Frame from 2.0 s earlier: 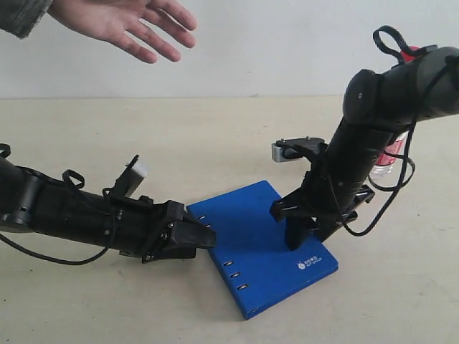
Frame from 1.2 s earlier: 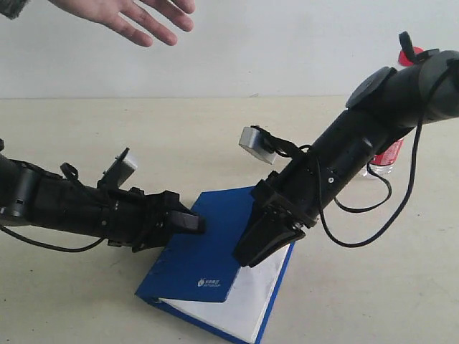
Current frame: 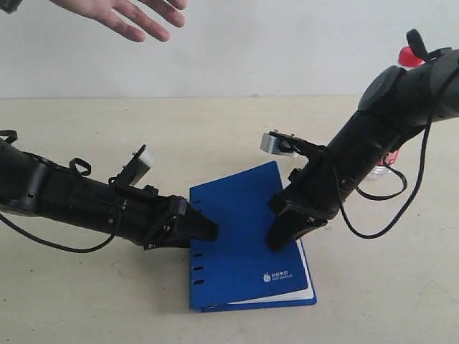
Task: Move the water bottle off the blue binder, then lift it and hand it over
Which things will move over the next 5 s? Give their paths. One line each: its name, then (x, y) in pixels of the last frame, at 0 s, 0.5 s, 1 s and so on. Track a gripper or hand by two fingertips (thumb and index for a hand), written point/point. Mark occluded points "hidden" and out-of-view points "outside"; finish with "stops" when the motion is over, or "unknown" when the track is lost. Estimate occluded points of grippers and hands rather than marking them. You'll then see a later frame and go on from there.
blue ring binder: (247, 241) (248, 234) (251, 239) (213, 214) (153, 180) (108, 228) (208, 159) (214, 45) (206, 29) (211, 25) (210, 29)
human hand: (152, 0)/(185, 5) (148, 0)/(180, 0) (149, 0)/(181, 0) (149, 0)/(178, 6) (152, 0)/(176, 16) (179, 142)/(189, 120) (228, 88)/(252, 77) outside outside outside outside
robot's left gripper: (205, 239)/(224, 232) (208, 229)/(227, 223) (217, 217)/(224, 216) (201, 201)/(205, 200) (143, 122)/(147, 122) (82, 157)/(85, 159) outside outside outside outside outside
robot's right gripper: (265, 250)/(267, 249) (267, 250)/(273, 248) (287, 280)/(307, 267) (326, 249)/(332, 247) (346, 70)/(346, 70) outside outside outside outside outside outside

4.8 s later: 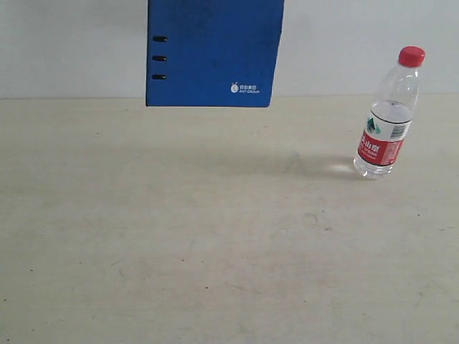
blue ring binder: (214, 23) (205, 38) (198, 54) (201, 68) (209, 56) (200, 67) (215, 92) (227, 66) (209, 103) (219, 120) (219, 103)
human hand: outside outside outside (209, 5)/(226, 0) outside outside (235, 30)/(246, 3) (245, 11)/(255, 0) (209, 61)/(201, 36) (210, 86)/(194, 72) (211, 68)/(195, 59)

